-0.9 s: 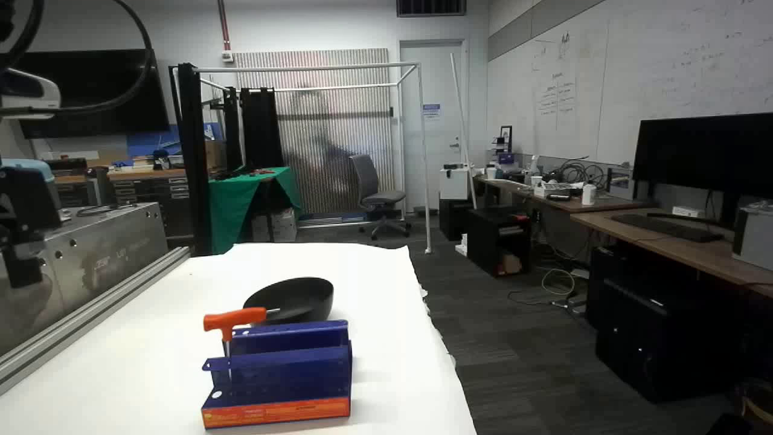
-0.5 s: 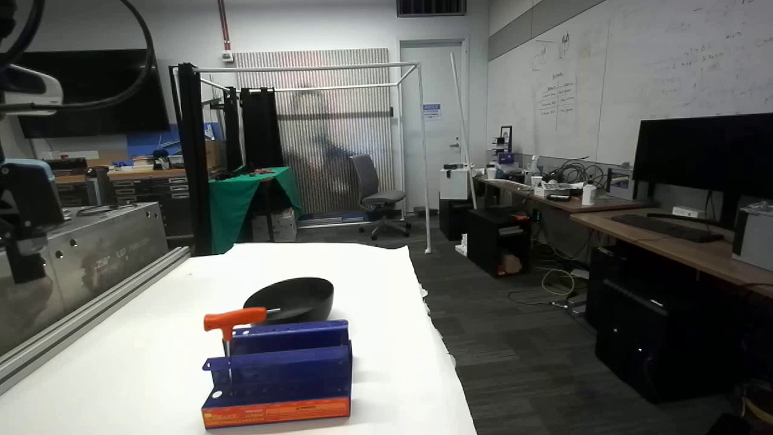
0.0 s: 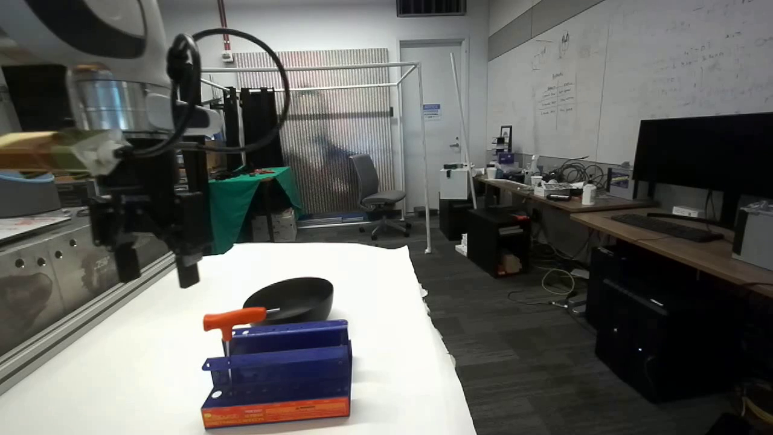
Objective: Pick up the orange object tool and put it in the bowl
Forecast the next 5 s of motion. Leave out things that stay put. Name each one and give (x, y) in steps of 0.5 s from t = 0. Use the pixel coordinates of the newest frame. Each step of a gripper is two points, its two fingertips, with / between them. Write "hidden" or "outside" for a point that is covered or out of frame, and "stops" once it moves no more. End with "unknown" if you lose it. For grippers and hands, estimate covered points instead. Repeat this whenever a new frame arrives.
orange T-handle hex key: (234, 337) (234, 337) (234, 337) (233, 332) (213, 257) (239, 209) (235, 248) (251, 260) (277, 279) (298, 296) (308, 302)
gripper: (184, 284)/(128, 281) (259, 310)/(217, 294) (252, 339)/(224, 326) (240, 331)/(232, 327) (220, 257)/(213, 254) (253, 203)/(246, 199) (253, 243)/(246, 237) (249, 256)/(243, 251) (287, 263)/(281, 258) (308, 301)/(290, 287) (309, 302)/(276, 276)

